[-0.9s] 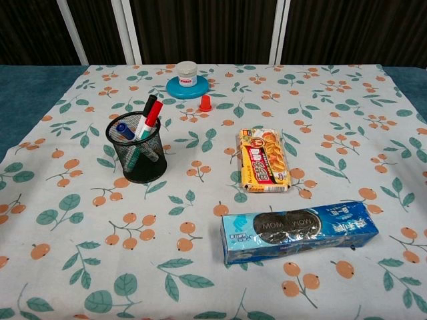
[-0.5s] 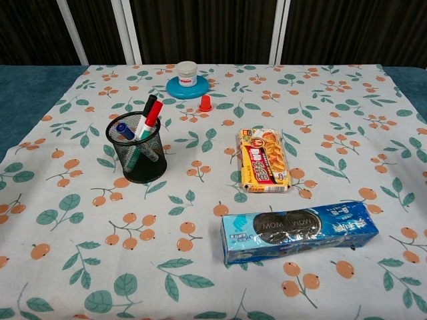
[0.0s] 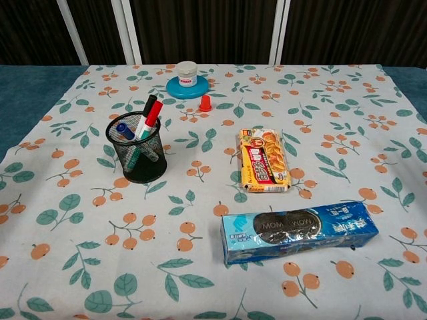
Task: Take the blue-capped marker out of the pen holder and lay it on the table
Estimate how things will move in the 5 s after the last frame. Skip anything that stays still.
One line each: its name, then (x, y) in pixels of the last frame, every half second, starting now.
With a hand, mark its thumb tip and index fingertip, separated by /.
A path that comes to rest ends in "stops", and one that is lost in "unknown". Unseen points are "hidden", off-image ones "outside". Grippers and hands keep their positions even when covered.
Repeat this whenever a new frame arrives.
blue-capped white marker: (138, 143) (138, 143) (138, 143) (138, 143) (138, 143) (138, 143) (138, 143) (135, 139) (120, 114) (75, 62) (36, 60)
silver and black robot hand with orange thumb tip: outside outside (48, 123)/(69, 72) (94, 139)/(115, 103) (116, 143)/(130, 121) (124, 142)/(132, 128) (127, 143)/(136, 130) (126, 141)/(133, 129) (112, 116)/(118, 104) (55, 58)/(61, 42) (14, 53)/(19, 37)

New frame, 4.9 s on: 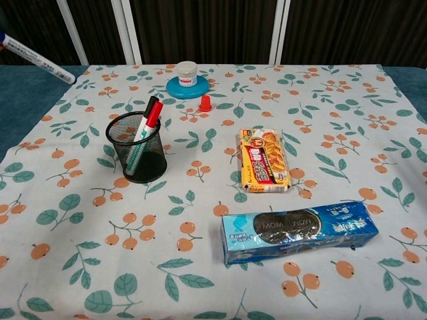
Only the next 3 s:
blue-capped white marker: (27, 53) (68, 88) (99, 105) (109, 123) (95, 149) (93, 155) (93, 155)
silver and black robot hand with orange thumb tip: (4, 45)/(10, 28) (53, 84)/(57, 73) (88, 101)/(93, 91) (99, 121)/(105, 111) (87, 120)/(107, 77) outside outside

